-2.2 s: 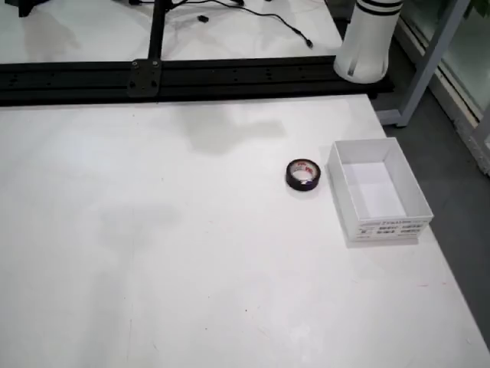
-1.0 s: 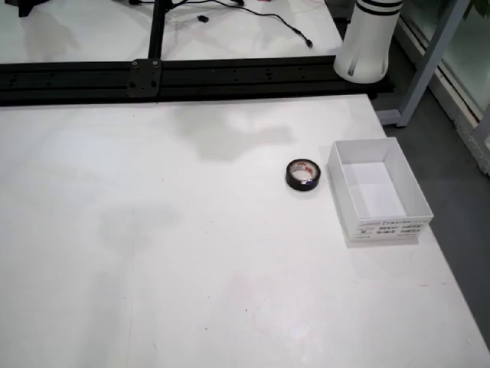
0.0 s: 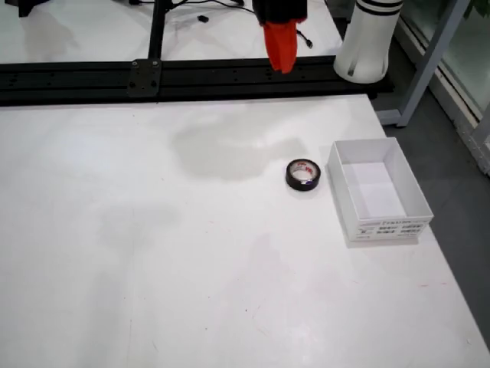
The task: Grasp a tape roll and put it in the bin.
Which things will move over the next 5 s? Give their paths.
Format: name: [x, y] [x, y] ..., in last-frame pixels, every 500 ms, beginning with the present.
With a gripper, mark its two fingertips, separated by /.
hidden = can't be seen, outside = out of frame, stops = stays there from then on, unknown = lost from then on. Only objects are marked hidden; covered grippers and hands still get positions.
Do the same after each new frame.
black tape roll: [303, 175] [303, 175] [303, 175] [303, 175] [303, 175] [303, 175] [303, 175] [303, 176] [303, 180] [297, 175] [298, 155]
red robot gripper: [276, 70]/[286, 73] [286, 99]/[297, 102] [294, 122]/[305, 127] [301, 143]/[311, 149] [303, 159]/[314, 166] [305, 170]/[316, 177] [305, 176]/[316, 184] [306, 180]/[317, 188] [306, 184]/[315, 190] [300, 178]/[308, 184] [300, 155]/[309, 161]

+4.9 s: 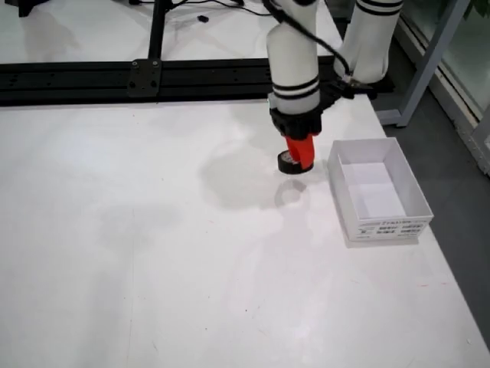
black tape roll: [296, 162] [309, 130] [339, 111] [365, 115] [376, 136] [372, 160] [372, 177] [374, 194] stops
red robot gripper: [298, 162]/[305, 168] [310, 127]/[321, 135] [342, 106]/[354, 113] [371, 111]/[384, 118] [382, 134]/[395, 142] [378, 158]/[391, 165] [376, 172]/[387, 176] [376, 182]/[381, 182] [349, 139]/[354, 140] [322, 97]/[327, 98] [306, 71]/[311, 72]

